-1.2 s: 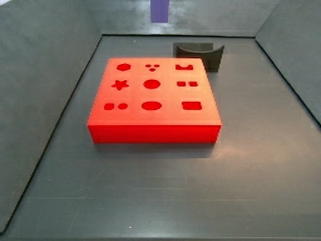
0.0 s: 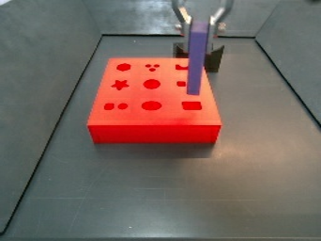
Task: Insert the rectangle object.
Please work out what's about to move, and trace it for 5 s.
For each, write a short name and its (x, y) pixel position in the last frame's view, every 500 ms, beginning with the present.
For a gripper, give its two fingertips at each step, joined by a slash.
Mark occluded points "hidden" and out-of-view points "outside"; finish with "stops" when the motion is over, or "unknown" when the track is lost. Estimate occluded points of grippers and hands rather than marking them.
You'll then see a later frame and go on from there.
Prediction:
purple rectangular block: (197, 58) (207, 59) (210, 61) (202, 61) (204, 60) (206, 63) (207, 66) (204, 68) (200, 71) (196, 77) (197, 78)
gripper: (210, 50)/(184, 49) (224, 53)/(201, 48) (220, 58)/(202, 50) (209, 62)/(197, 50) (206, 62)/(201, 50) (206, 66)/(205, 54) (208, 63)/(206, 53) (208, 69)/(206, 58) (202, 70)/(199, 59) (198, 80)/(194, 68) (199, 80)/(194, 68)

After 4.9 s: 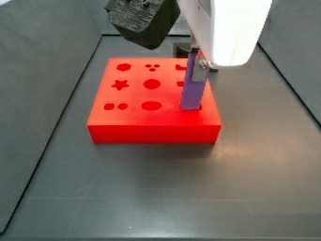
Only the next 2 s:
purple rectangular block: (196, 78) (199, 84) (198, 90) (194, 94) (190, 98)
gripper: (198, 81)/(193, 68) (204, 88)/(200, 76) (199, 98)/(196, 86) (189, 98)/(188, 86) (192, 103)/(190, 91)

